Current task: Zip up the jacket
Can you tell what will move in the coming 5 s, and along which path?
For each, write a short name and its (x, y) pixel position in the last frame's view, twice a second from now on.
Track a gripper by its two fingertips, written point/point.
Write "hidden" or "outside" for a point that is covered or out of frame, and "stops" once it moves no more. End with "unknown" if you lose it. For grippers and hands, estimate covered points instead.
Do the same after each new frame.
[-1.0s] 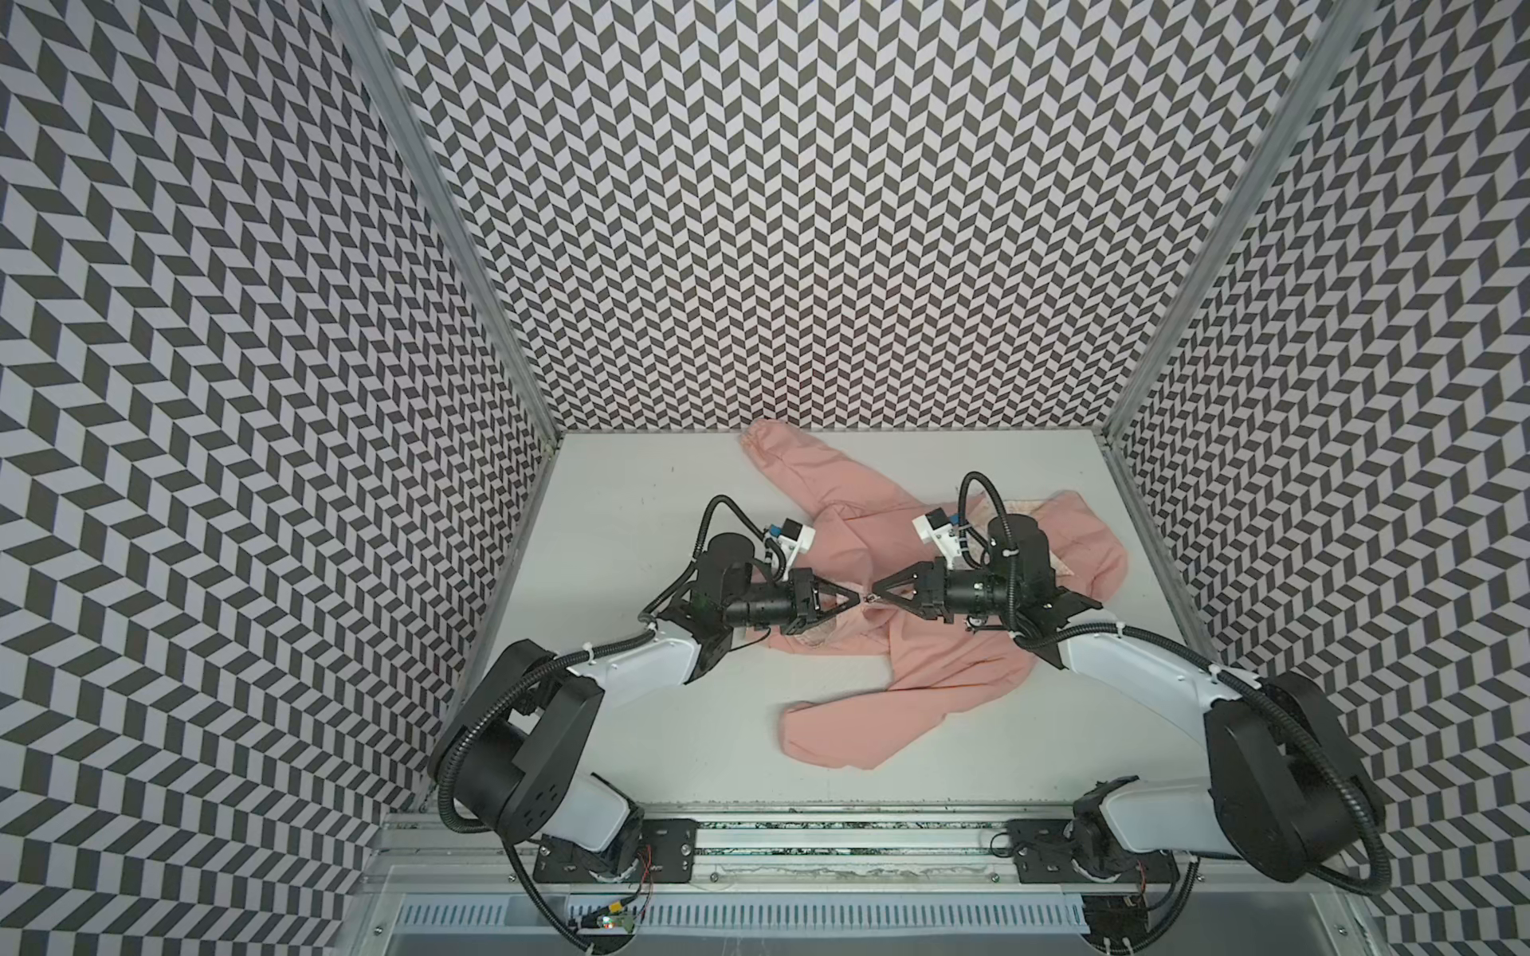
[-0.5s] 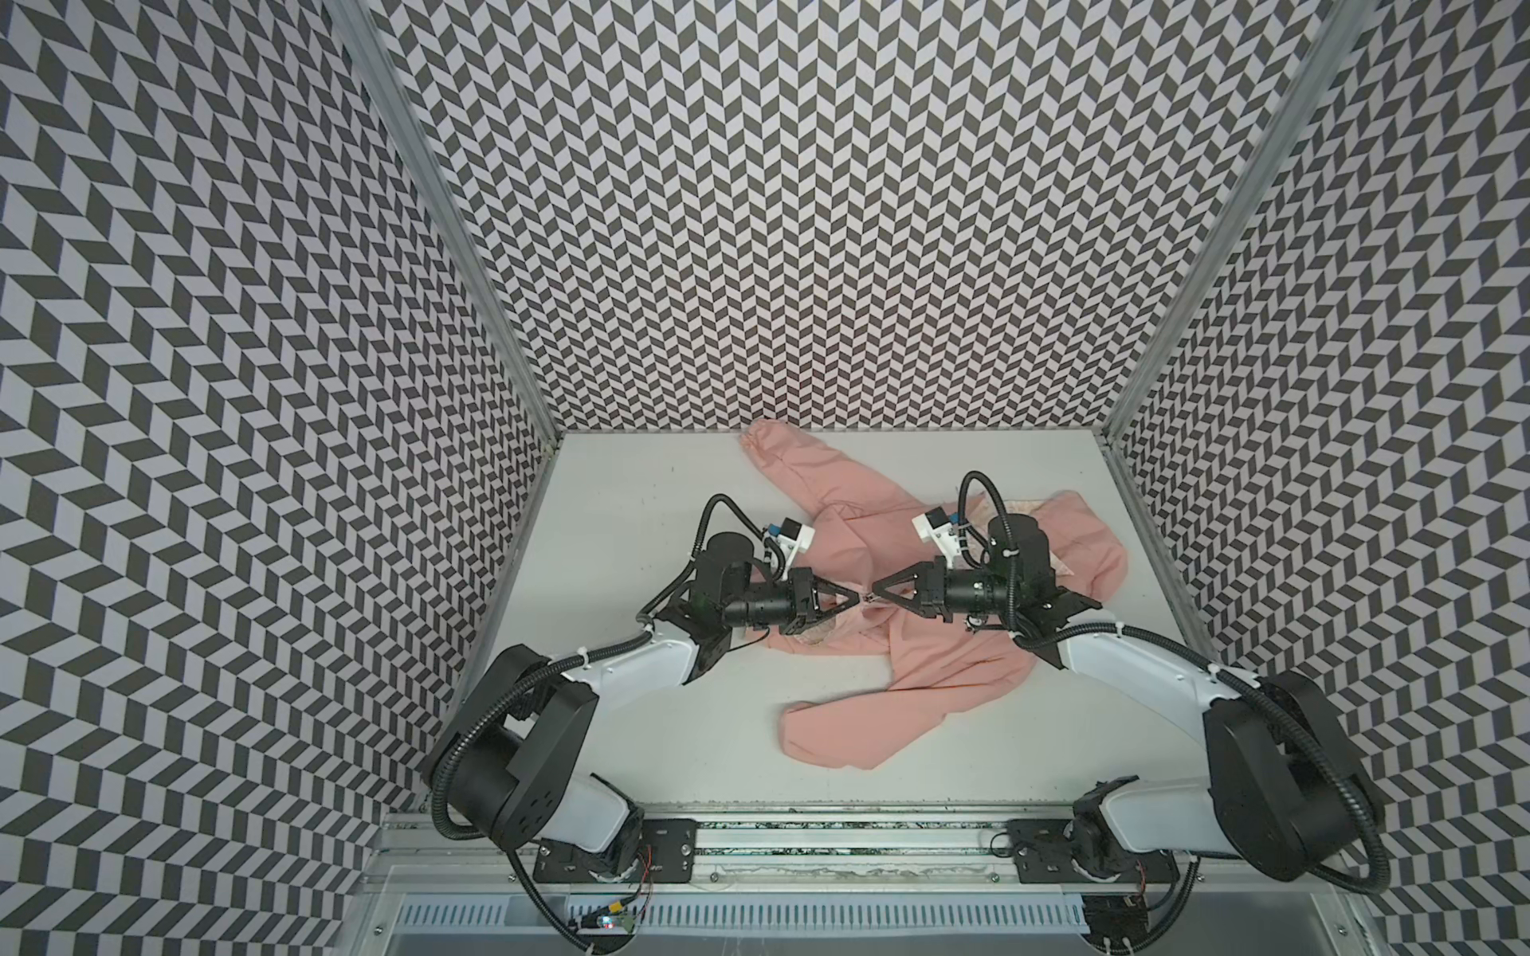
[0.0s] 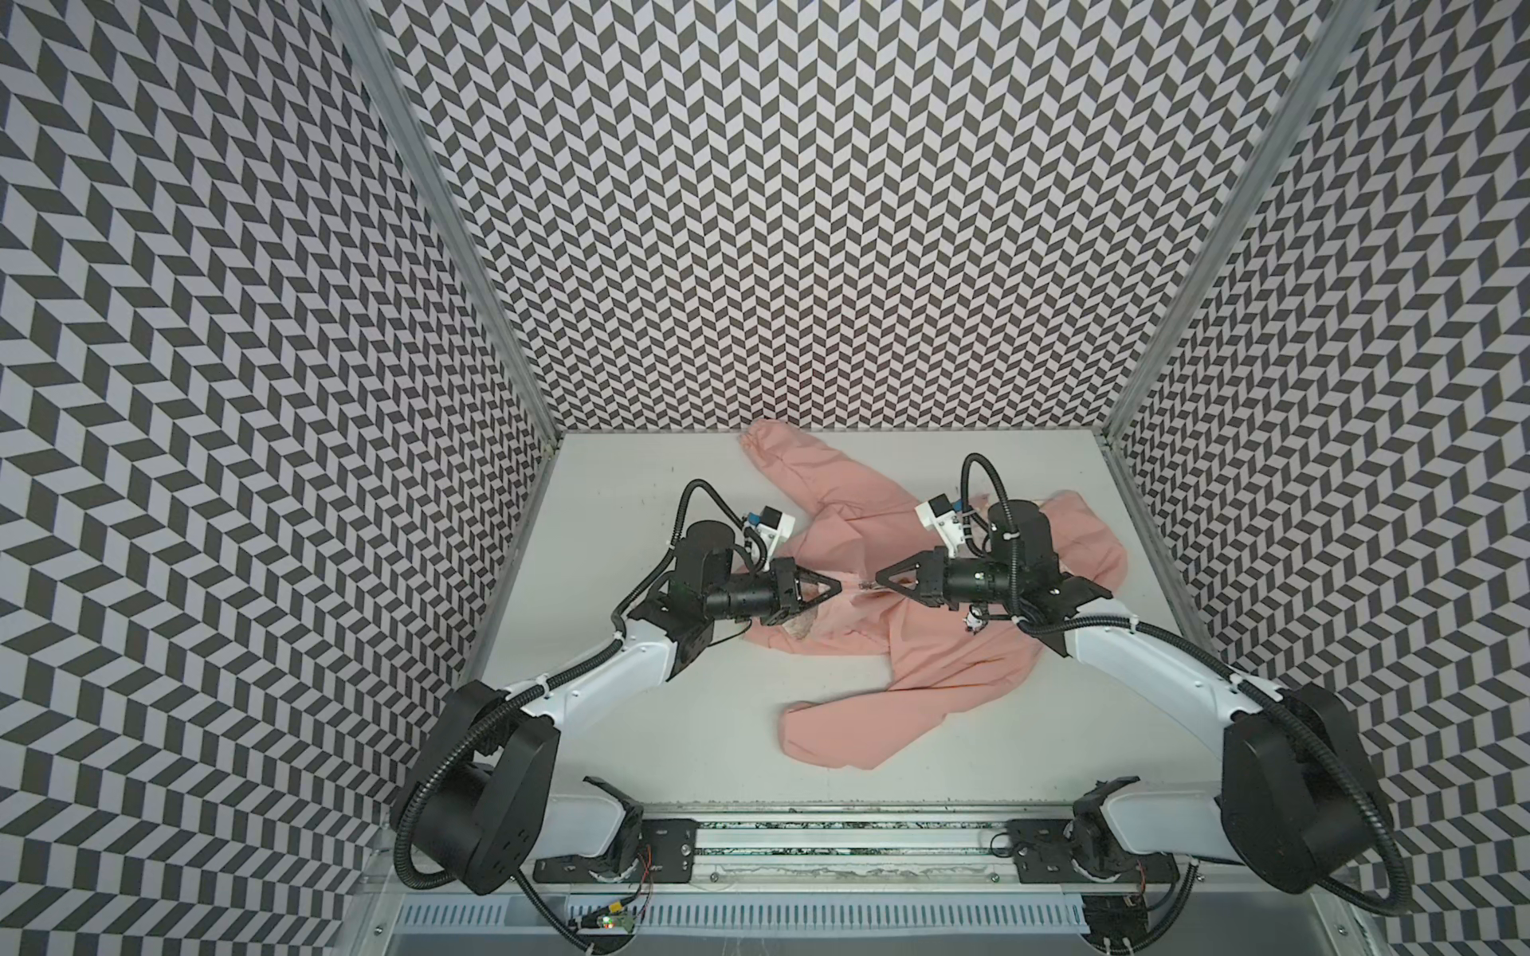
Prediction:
pink jacket: (925, 595) (925, 595) (923, 595) (922, 595) (920, 595) (916, 597) (911, 602) (902, 600) (899, 569) (911, 468) (870, 499)
robot's left gripper: (839, 587)/(839, 587) (831, 587)/(831, 587) (817, 587)/(817, 587) (801, 581)/(801, 581) (790, 580)/(791, 580) (774, 579)/(774, 579) (753, 576)/(753, 576) (755, 539)/(755, 539) (774, 444)/(774, 444) (794, 344)/(795, 344) (738, 528)/(738, 528)
robot's right gripper: (879, 577)/(879, 577) (884, 572)/(884, 572) (891, 569)/(891, 569) (897, 564)/(897, 564) (907, 562)/(907, 562) (925, 554)/(925, 554) (937, 545)/(937, 545) (951, 520)/(951, 520) (974, 486)/(974, 486) (1006, 410)/(1006, 410) (952, 540)/(952, 540)

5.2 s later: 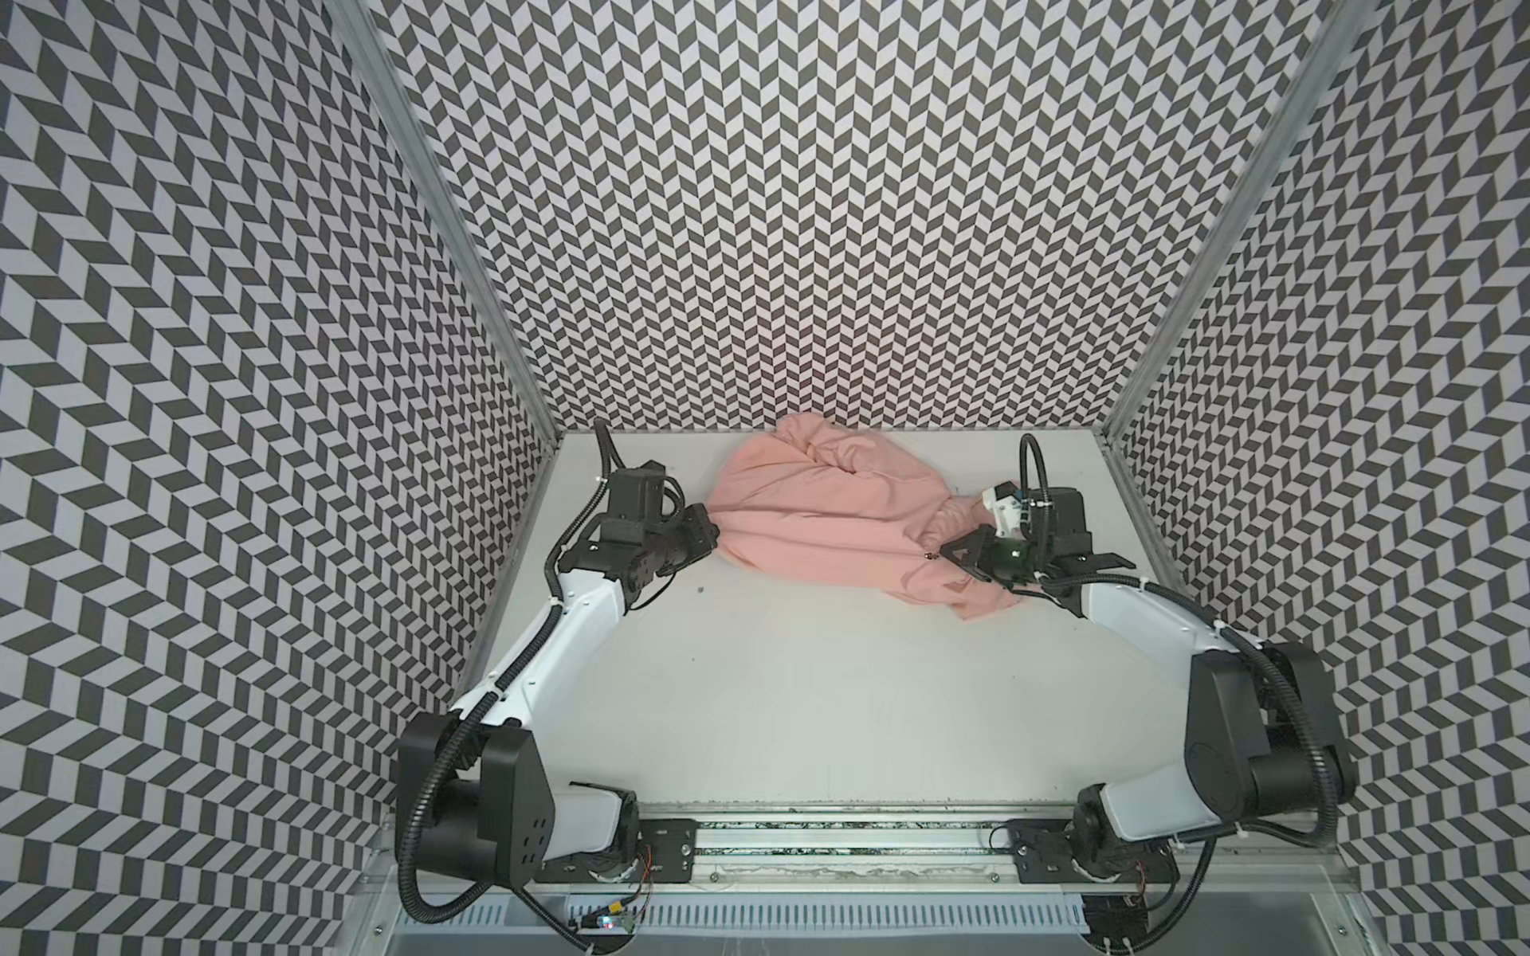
robot's left gripper: (714, 530)/(714, 529) (705, 542)/(705, 541) (697, 538)/(697, 537) (683, 536)/(683, 536) (676, 535)/(676, 535) (643, 544)/(682, 507) (582, 465)/(642, 442) (588, 548)/(648, 531) (598, 580)/(655, 568) (592, 563)/(649, 549) (592, 563)/(649, 549)
robot's right gripper: (946, 547)/(946, 547) (947, 547)/(947, 547) (964, 538)/(964, 538) (985, 541)/(985, 541) (1002, 540)/(1002, 540) (990, 520)/(1020, 535) (1060, 488)/(1119, 513) (1083, 553)/(1145, 580) (1036, 578)/(1096, 594) (1004, 554)/(1063, 558) (1004, 554)/(1063, 558)

